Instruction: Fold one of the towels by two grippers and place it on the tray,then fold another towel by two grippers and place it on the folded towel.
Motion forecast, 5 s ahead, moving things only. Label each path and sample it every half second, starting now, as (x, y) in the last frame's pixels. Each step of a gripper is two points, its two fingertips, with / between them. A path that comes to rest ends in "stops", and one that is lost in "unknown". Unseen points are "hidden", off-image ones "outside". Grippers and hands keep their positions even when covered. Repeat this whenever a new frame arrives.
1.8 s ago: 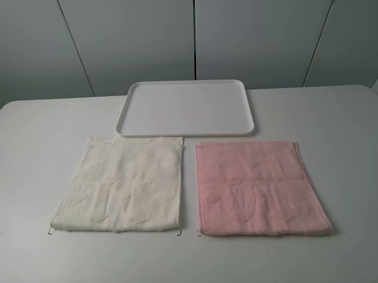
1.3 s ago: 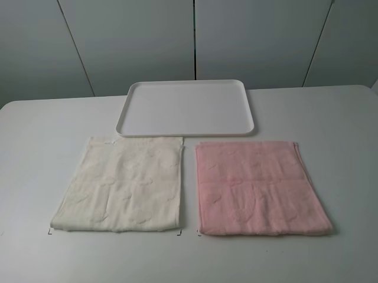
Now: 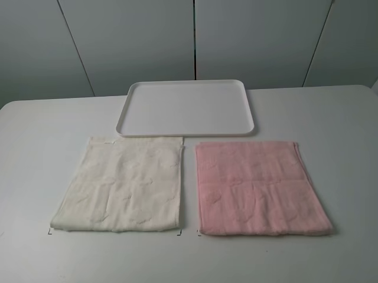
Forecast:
left gripper: outside outside outside (17, 93)/(0, 88) (113, 158)/(100, 125) (179, 228)/(187, 223) (204, 265)/(203, 249) (210, 263)/(207, 243) (211, 261)/(208, 240) (211, 260)/(208, 238) (210, 259)/(207, 237)
right gripper: outside outside outside (377, 121)/(350, 154) (375, 129)/(348, 175) (377, 158)/(368, 188) (377, 159)/(369, 189) (359, 160)/(353, 209) (335, 180)/(343, 236) (317, 204)/(337, 260) (324, 218)/(344, 271)

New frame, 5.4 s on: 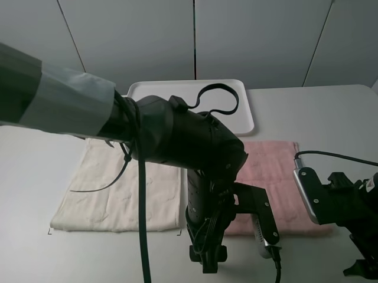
pink towel: (259, 189) (259, 189) (259, 190) (259, 191) (259, 191) (259, 190) (258, 184) (258, 171) (259, 161) (259, 155) (253, 153)
left gripper: (210, 259)/(207, 237) (210, 259)/(207, 237) (209, 259)/(207, 237) (207, 240)/(206, 233) (206, 234)/(206, 230) (207, 232)/(206, 228) (209, 214)/(208, 210) (211, 187)/(209, 184) (211, 164)/(209, 162) (210, 151)/(208, 149) (208, 148)/(208, 143)
right gripper: (324, 221)/(344, 272) (322, 223)/(337, 267) (316, 224)/(318, 231) (316, 224)/(318, 231) (316, 222)/(318, 229) (316, 219)/(316, 225) (313, 211)/(314, 215) (310, 182)/(311, 186) (303, 157)/(304, 160) (290, 142)/(292, 145) (280, 142)/(284, 146)

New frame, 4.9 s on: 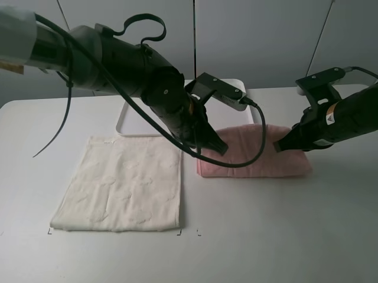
left gripper: (207, 148)/(206, 146) (209, 146)/(221, 128) (175, 136)/(204, 138) (165, 137)/(199, 145) (168, 144)/(200, 152) (170, 152)/(202, 159) stops
right gripper: (279, 143)/(281, 146) (289, 137)/(298, 144) (293, 138)/(330, 137) (290, 142)/(333, 142) (288, 148)/(331, 150) (287, 154)/(329, 157) (285, 156)/(326, 159) (282, 161)/(323, 165) (283, 162)/(318, 164) (286, 164)/(307, 161) (286, 164)/(296, 160)

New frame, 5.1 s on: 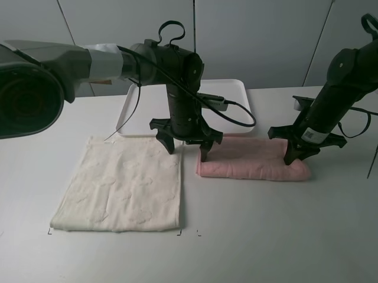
pink towel: (253, 159) (255, 159) (247, 156) (233, 154) (228, 156) (225, 157) (224, 157) (223, 156) (222, 155) stops
left gripper: (172, 154)/(203, 162) (173, 154)/(204, 162) (173, 154)/(204, 162) (172, 154)/(204, 162) (172, 154)/(204, 162) (173, 154)/(203, 162) (174, 146)/(205, 154) (174, 118)/(206, 122) (172, 106)/(204, 108) stops
right gripper: (286, 165)/(295, 160) (293, 162)/(299, 157) (277, 147)/(282, 144) (249, 132)/(255, 133) (236, 138)/(242, 140) (225, 144)/(231, 147) (222, 149)/(228, 152) (219, 143)/(227, 151) (219, 124)/(231, 144) (234, 119)/(247, 141) (241, 137)/(256, 153)

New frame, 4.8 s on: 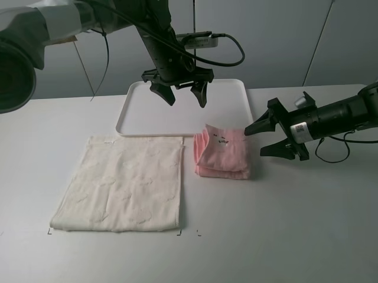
pink towel: (222, 153) (221, 153) (221, 153) (220, 153) (221, 153) (222, 154) (219, 149) (203, 120) (186, 91) (161, 81) (174, 103)
left gripper: (171, 105)/(203, 107) (172, 105)/(203, 107) (173, 105)/(204, 107) (174, 105)/(204, 108) (174, 105)/(204, 108) (176, 104)/(206, 107) (175, 102)/(205, 105) (158, 109)/(189, 114) (140, 116)/(173, 122) (136, 119)/(170, 125) (137, 119)/(170, 126)
right gripper: (245, 132)/(260, 152) (236, 141)/(251, 154) (233, 145)/(246, 156) (232, 145)/(246, 157) (233, 147)/(245, 157) (236, 151)/(241, 154) (232, 141)/(237, 144) (213, 109)/(218, 111) (194, 77)/(199, 79) (166, 69)/(172, 72) (182, 96)/(186, 97)

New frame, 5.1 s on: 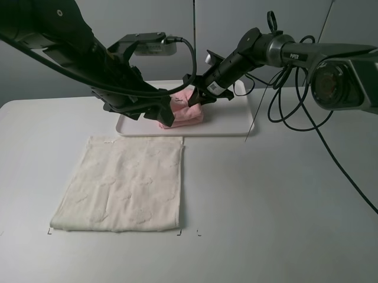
left gripper: (136, 119)/(170, 126) (135, 121)/(168, 127) (110, 136)/(124, 126) (84, 150)/(81, 124) (48, 178)/(38, 147) (36, 191)/(28, 175) (32, 231)/(43, 222) (39, 242)/(51, 233) (40, 242)/(52, 233) stops
right gripper: (188, 103)/(193, 104) (180, 98)/(206, 106) (195, 90)/(226, 93) (211, 82)/(246, 80) (201, 144)/(224, 129) (187, 184)/(209, 175) (189, 212)/(201, 203) (187, 228)/(191, 218) (180, 238)/(178, 225) (182, 252)/(177, 232) (179, 241)/(176, 229)

